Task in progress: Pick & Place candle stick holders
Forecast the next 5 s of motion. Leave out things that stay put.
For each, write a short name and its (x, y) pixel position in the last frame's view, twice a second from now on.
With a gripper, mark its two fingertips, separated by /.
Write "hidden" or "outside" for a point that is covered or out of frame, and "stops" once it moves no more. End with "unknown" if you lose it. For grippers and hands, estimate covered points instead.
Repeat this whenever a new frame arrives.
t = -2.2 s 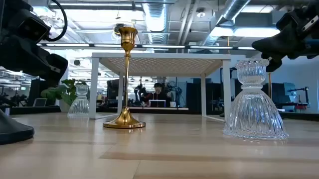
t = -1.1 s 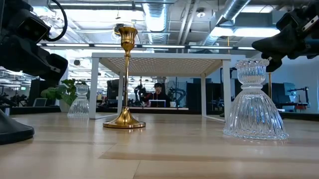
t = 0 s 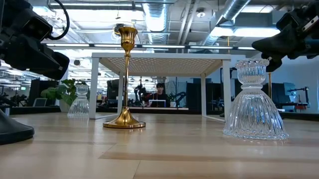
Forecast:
robot's left gripper: (55, 65)/(54, 64) (56, 63)/(55, 62) (57, 59)/(56, 59) (57, 58)/(56, 58) (59, 54)/(58, 53) (63, 44)/(62, 43) (82, 52)/(81, 51) (88, 46)/(88, 46) (96, 57)/(96, 57) (92, 72)/(92, 72) (83, 63)/(83, 63)

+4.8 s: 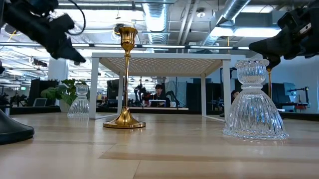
robot's left gripper: (86, 64)/(86, 64) (82, 65)/(82, 65) (82, 62)/(82, 62) (76, 81)/(76, 81) (72, 76)/(72, 76) (64, 97)/(64, 97) (56, 105)/(56, 105) (64, 100)/(68, 101) (69, 89)/(80, 91) (68, 94)/(84, 98) (72, 99)/(89, 104)

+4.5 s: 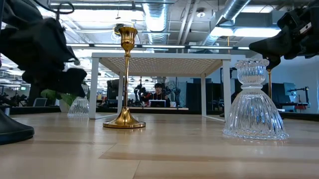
ribbed clear glass candle holder: (81, 101) (79, 100) (77, 99) (75, 98) (73, 98) (66, 94) (62, 86) (65, 77) (77, 51) (93, 39) (109, 43)
robot's left gripper: (68, 94)/(84, 98) (72, 99)/(89, 104) (73, 99)/(90, 103) (79, 99)/(85, 101) (79, 100)/(85, 101) (68, 96)/(73, 98) (70, 88)/(75, 89) (72, 82)/(76, 82) (88, 50)/(92, 50) (106, 27)/(110, 26) (129, 41)/(134, 40)

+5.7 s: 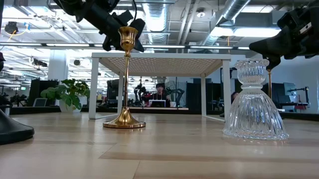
robot's left gripper: (139, 53)/(144, 52) (138, 56)/(143, 54) (136, 58)/(144, 55) (142, 46)/(150, 40) (130, 21)/(136, 14) (113, 12)/(114, 8) outside (81, 20)/(80, 20) (51, 18)/(51, 17) (5, 10)/(4, 9) (5, 10)/(3, 9)

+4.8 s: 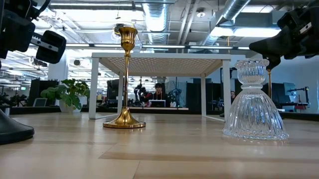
tall black candlestick holder: (4, 82) (4, 82) (4, 82) (4, 82) (4, 82) (4, 82) (4, 82) (1, 82) (29, 69) (47, 49) (48, 28)
robot's left gripper: outside (0, 28)/outside (10, 34)/outside (38, 41)/(2, 24) (37, 39)/outside (24, 21)/outside outside outside (47, 17)/(45, 16) (65, 13)/(63, 11) outside

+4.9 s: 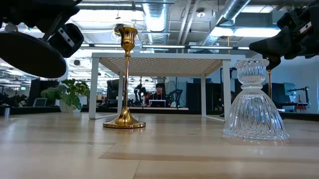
tall black candlestick holder: (46, 34) (57, 5) (103, 2) (140, 1) (169, 1) (173, 10) (175, 21) (169, 30) (167, 35) stops
robot's left gripper: outside outside outside outside outside outside (181, 16)/(181, 15) (172, 32)/(172, 31) (170, 40)/(171, 40) (172, 40)/(172, 40) (171, 44)/(172, 44)

